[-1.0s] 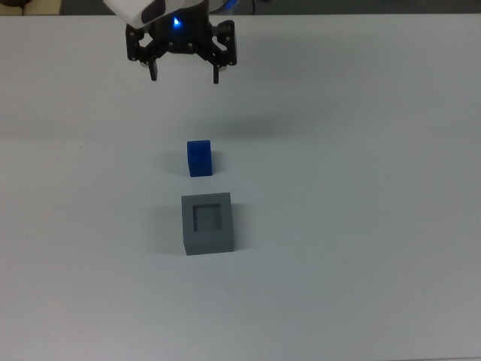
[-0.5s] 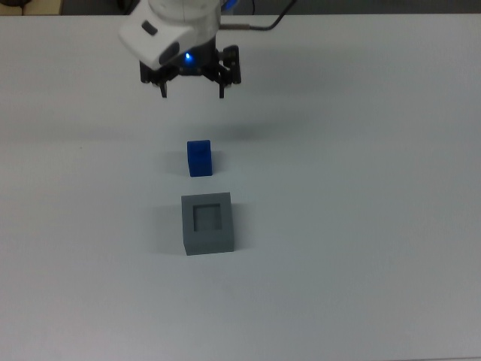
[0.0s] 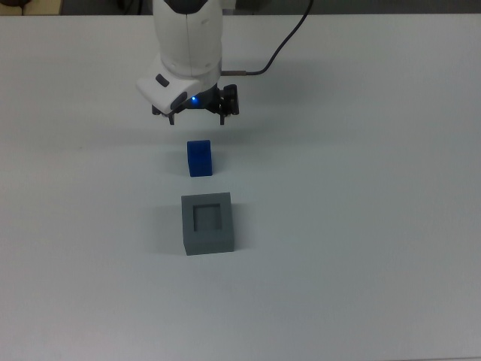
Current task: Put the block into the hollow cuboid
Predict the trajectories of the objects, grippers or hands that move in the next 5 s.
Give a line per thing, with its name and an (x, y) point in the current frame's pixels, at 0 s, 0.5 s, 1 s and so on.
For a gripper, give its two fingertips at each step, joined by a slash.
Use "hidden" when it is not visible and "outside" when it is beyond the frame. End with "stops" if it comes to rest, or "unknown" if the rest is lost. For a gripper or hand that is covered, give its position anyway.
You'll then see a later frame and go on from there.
blue block: (199, 158) (199, 158) (198, 160) (198, 156) (196, 173) (198, 198) (201, 205) (205, 212) stops
gripper: (169, 125)/(215, 125) (171, 149)/(215, 149) (179, 153)/(206, 153) (177, 148)/(203, 148) (172, 167)/(201, 167) (175, 191)/(203, 189) (178, 196)/(205, 194) (183, 204)/(210, 202) (184, 207)/(211, 204) (180, 200)/(215, 197) (171, 177)/(222, 174)

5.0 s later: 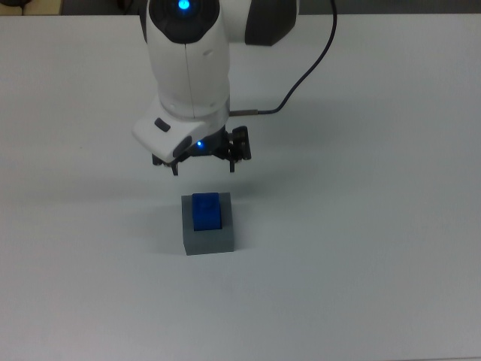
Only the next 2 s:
gripper: (171, 177)/(222, 174) (159, 104)/(214, 103) (152, 79)/(207, 79) (151, 68)/(206, 70) (148, 67)/(203, 70)

